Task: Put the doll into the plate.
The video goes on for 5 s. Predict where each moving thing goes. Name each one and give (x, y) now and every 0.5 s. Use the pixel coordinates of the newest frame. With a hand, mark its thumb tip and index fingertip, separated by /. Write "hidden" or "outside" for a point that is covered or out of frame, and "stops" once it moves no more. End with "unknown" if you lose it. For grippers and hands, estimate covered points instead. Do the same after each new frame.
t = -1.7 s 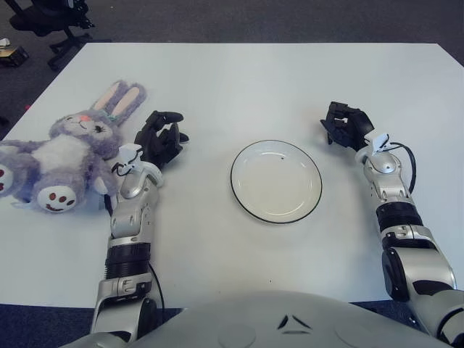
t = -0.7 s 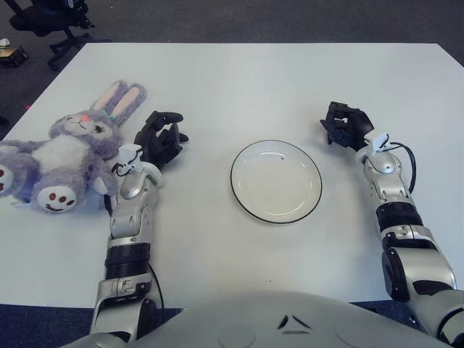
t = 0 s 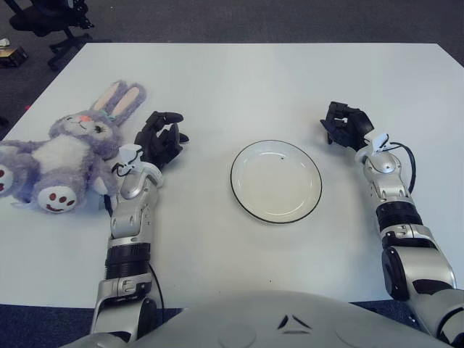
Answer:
purple plush bunny doll: (68, 151) (67, 151) (66, 151) (64, 151) (64, 150) (64, 151) (64, 153) (61, 153) (57, 152) stops
left robot hand: (175, 125)/(181, 117) (172, 123)/(178, 115) (169, 121)/(175, 110) (165, 114)/(170, 97) (150, 98)/(154, 77) (135, 80)/(135, 58) (119, 62)/(116, 39) (101, 49)/(95, 23) (77, 40)/(68, 11) (41, 37)/(29, 6) outside
right robot hand: (322, 121)/(331, 108) (321, 121)/(331, 108) (321, 120)/(331, 107) (322, 120)/(331, 106) (323, 114)/(333, 100) (327, 85)/(336, 71) (330, 55)/(339, 43) (322, 35)/(332, 22) (307, 22)/(319, 9) (294, 18)/(305, 4) (284, 17)/(291, 5)

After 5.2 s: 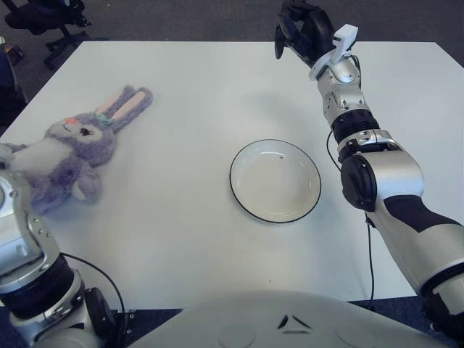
purple plush bunny doll: (56, 157) (57, 160) (57, 163) (58, 165) (58, 165) (59, 162) (66, 153) (75, 145) (81, 142) (87, 138) (99, 130)
left robot hand: outside outside outside outside outside outside outside (4, 84)/(0, 84) (19, 88)/(4, 86) (38, 86)/(23, 83) (64, 80)/(54, 77)
right robot hand: (280, 16)/(285, 5) (270, 20)/(275, 7) (260, 24)/(266, 8) (251, 28)/(258, 10) (251, 29)/(258, 11) (251, 30)/(258, 12) (252, 31)/(259, 12) (254, 33)/(260, 15) stops

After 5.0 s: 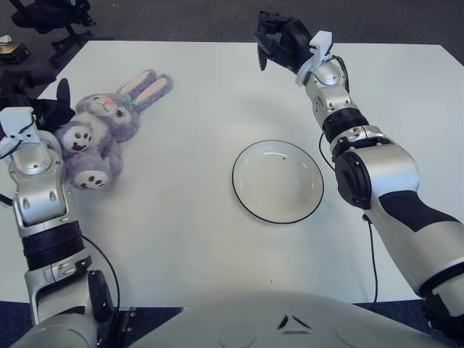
purple plush bunny doll: (99, 130) (119, 127) (125, 127) (125, 128) (122, 127) (116, 125) (107, 125) (98, 124) (96, 125) stops
left robot hand: (64, 80)/(54, 77) (116, 68)/(111, 62) (144, 56)/(147, 49) (142, 52)/(149, 45) (126, 51)/(131, 41) (103, 52)/(98, 38) (82, 50)/(71, 35) (61, 48)/(44, 32) (52, 54)/(30, 39) (46, 59)/(21, 45) (24, 54)/(7, 45)
right robot hand: (255, 34)/(262, 16) (253, 36)/(259, 18) (254, 37)/(259, 18) (254, 36)/(260, 18) (256, 37)/(261, 18) (255, 38)/(260, 20) (257, 39)/(262, 21) (258, 40)/(264, 22) (259, 41)/(266, 23) (260, 42)/(267, 26) (262, 45)/(268, 29)

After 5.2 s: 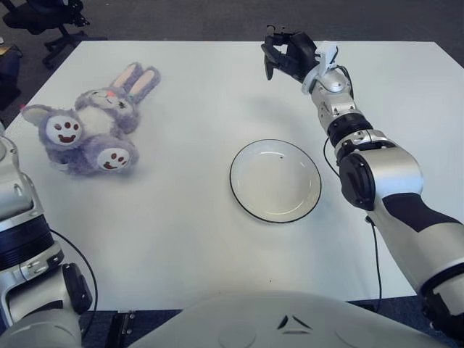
left robot hand: (14, 51)/(0, 45) outside (1, 57)/(0, 51) outside outside outside outside outside outside outside (0, 128)/(1, 121)
right robot hand: (262, 46)/(269, 30) (262, 46)/(268, 32) (257, 49)/(264, 35) (226, 42)/(233, 28) (204, 49)/(210, 32) (196, 48)/(202, 30) (194, 50)/(199, 31) (192, 52)/(196, 33) stops

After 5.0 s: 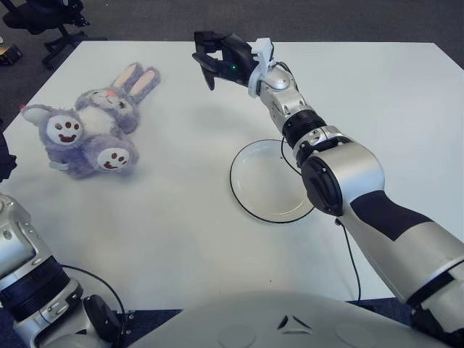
purple plush bunny doll: (94, 125) (94, 125) (94, 125) (94, 125) (95, 125) (100, 125) (107, 122) (119, 119) (130, 115) (139, 109) (149, 104)
left robot hand: (0, 128)/(1, 121) (0, 128)/(0, 123) (5, 126)/(0, 123) (9, 124)/(0, 123) (34, 119)/(27, 129) (50, 109)/(33, 123) (66, 102)/(44, 117) (82, 93)/(61, 98) (98, 84)/(77, 88) (112, 79)/(93, 81) (126, 74)/(108, 74)
right robot hand: (194, 55)/(196, 36) (195, 58)/(198, 40) (195, 61)/(198, 42) (195, 64)/(197, 45) (196, 65)/(198, 46) (196, 65)/(199, 46) (198, 67)/(200, 47) (204, 70)/(206, 51) (210, 70)/(211, 51) (215, 68)/(215, 48) (226, 63)/(225, 41)

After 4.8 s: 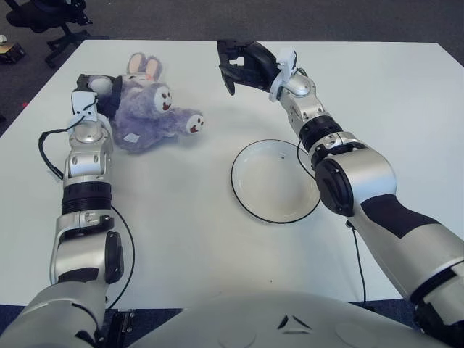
purple plush bunny doll: (144, 106) (157, 100) (169, 98) (180, 98) (193, 100) (199, 100) (203, 100) (208, 100) (218, 101) (228, 104) (232, 107)
left robot hand: (119, 77)/(101, 78) (136, 70)/(118, 69) (152, 67)/(138, 63) (168, 64)/(156, 59) (184, 62)/(176, 57) (192, 62)/(185, 57) (198, 63)/(191, 57) (204, 63)/(197, 57) (212, 59)/(208, 53) (215, 46)/(220, 40) (223, 45)/(230, 37)
right robot hand: (220, 66)/(219, 45) (233, 59)/(234, 36) (242, 50)/(244, 29) (252, 44)/(255, 25) (263, 36)/(266, 21) (267, 33)/(270, 20) (268, 33)/(273, 19) (270, 32)/(276, 18) (267, 34)/(276, 22) (262, 36)/(266, 28) (262, 57)/(266, 42)

